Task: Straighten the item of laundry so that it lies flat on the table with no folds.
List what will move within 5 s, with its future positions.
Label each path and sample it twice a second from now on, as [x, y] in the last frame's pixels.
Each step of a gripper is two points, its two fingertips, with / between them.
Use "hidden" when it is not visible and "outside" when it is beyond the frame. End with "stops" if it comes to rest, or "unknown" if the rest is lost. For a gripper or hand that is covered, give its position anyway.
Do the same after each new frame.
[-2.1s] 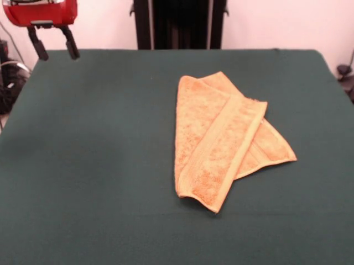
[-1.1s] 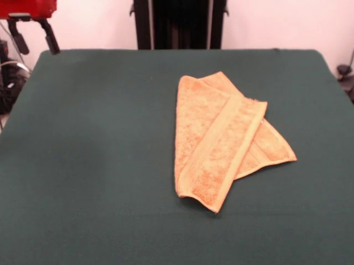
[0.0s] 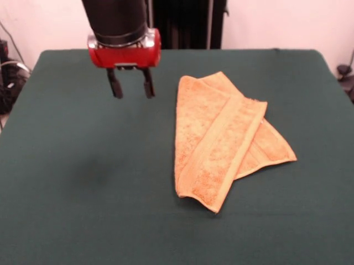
gripper: [148, 95]/[124, 96] [163, 111]/[140, 109] [186, 125]/[163, 122] [207, 135]/[184, 132] [212, 144]/[189, 140] [221, 158]/[198, 154] [228, 172]/[205, 167] [235, 182]/[212, 177] [253, 193]/[229, 186] [248, 206]/[225, 198] [238, 206]/[215, 197]

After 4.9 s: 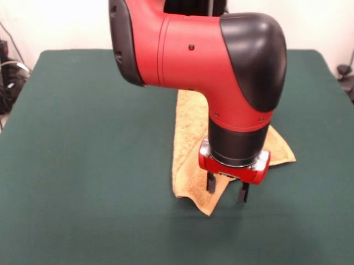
orange towel: [221, 139] [217, 140] [217, 140] [217, 141] [217, 142] [217, 142] [214, 143] [196, 145] [179, 143] stops
gripper: [241, 205]/[217, 197] [230, 208]/[207, 200] [228, 210]/[205, 202] [228, 212]/[205, 204] [218, 210]/[205, 205] [205, 207]/[205, 207] [190, 207]/[190, 207] [117, 188]/[117, 188] [71, 154]/[71, 154] [74, 153]/[74, 153] [83, 151]/[83, 151]

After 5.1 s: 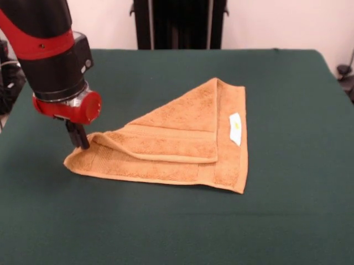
gripper: [83, 148]/[83, 148] [78, 132]/[78, 132] [78, 127]/[78, 127] [89, 128]/[72, 127] [91, 125]/[73, 123] [121, 125]/[102, 124] [187, 134]/[165, 135] [199, 142]/[176, 143] [195, 147]/[172, 146] [216, 160]/[193, 159] [218, 167]/[196, 165]

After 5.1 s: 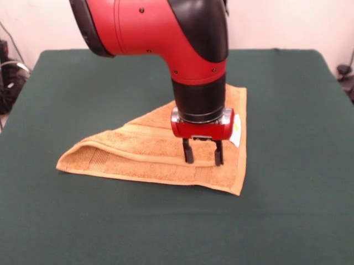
gripper: [218, 167]/[196, 165] [217, 168]/[195, 165] [217, 169]/[195, 166] [216, 169]/[194, 166] [215, 169]/[194, 166] [215, 169]/[194, 166] [195, 168]/[195, 168] [192, 166]/[192, 166] [120, 133]/[120, 133] [100, 122]/[100, 122] [159, 138]/[159, 138]

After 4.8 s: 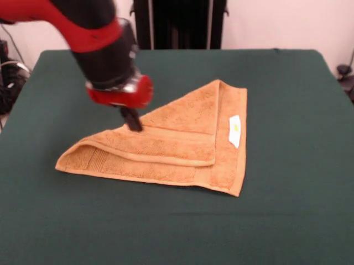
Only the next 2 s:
gripper: [134, 130]/[134, 130] [186, 149]/[186, 149] [193, 158]/[193, 158] stops

